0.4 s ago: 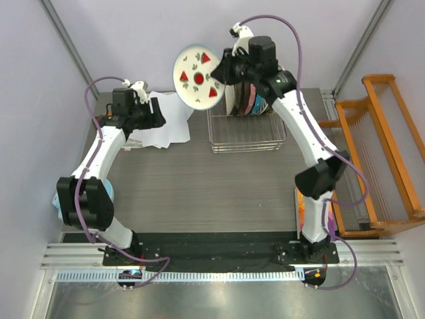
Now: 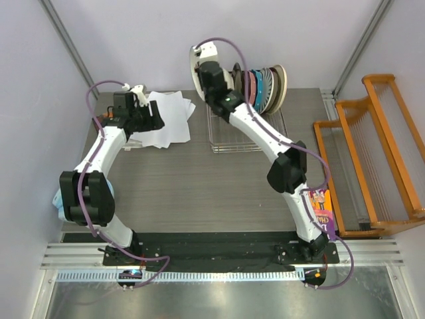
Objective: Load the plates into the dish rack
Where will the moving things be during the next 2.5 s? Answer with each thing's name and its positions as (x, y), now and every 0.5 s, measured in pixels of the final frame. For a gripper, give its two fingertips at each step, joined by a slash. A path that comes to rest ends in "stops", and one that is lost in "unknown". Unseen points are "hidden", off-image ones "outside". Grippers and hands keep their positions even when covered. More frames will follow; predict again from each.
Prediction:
white watermelon-pattern plate: (202, 74) (212, 77) (218, 82) (220, 88) (221, 92) (221, 92)
robot's left gripper: (150, 125)/(164, 123) (151, 128)/(165, 126) (153, 133)/(167, 132) stops
robot's right gripper: (207, 73)/(210, 72) (216, 68)/(219, 68) (219, 78)/(221, 78) (219, 83)/(221, 82) (211, 93)/(223, 89) (202, 81)/(224, 73)

